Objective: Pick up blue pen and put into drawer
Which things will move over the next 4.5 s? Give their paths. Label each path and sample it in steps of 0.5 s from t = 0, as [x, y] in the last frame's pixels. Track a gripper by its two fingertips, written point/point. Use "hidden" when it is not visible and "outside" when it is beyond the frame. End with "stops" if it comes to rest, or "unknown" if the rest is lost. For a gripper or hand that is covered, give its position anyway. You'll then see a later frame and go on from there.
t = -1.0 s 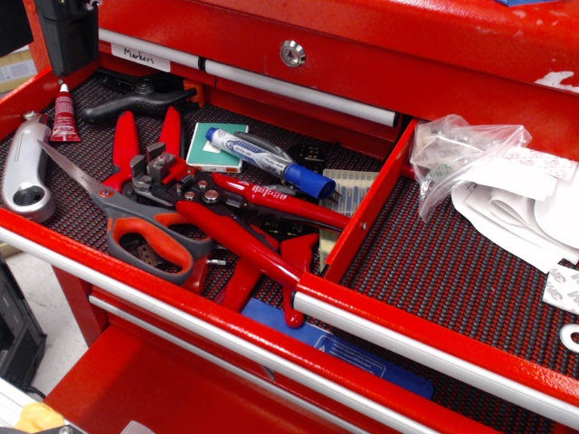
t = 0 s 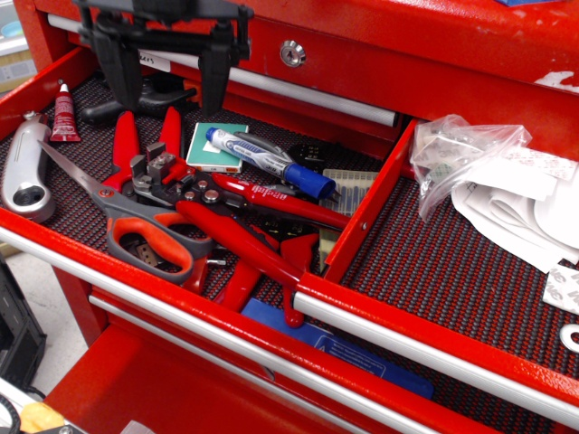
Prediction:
blue marker pen: [271, 163] [271, 163] [271, 163] [267, 166] [267, 166] [260, 177] [245, 151] [276, 131] [413, 170] [470, 278]
red wire stripper: [232, 215] [232, 215] [232, 215] [232, 215] [232, 215] [219, 236] [204, 256] stops
black robot gripper: [129, 108]/[212, 115] [194, 143]/[265, 150] [222, 150]/[289, 157] [225, 157]/[290, 160] [220, 162]/[284, 161] [226, 173]/[274, 171] [227, 154]/[263, 154] [247, 134]/[282, 130] [382, 180]/[418, 160] [451, 203]/[495, 177]

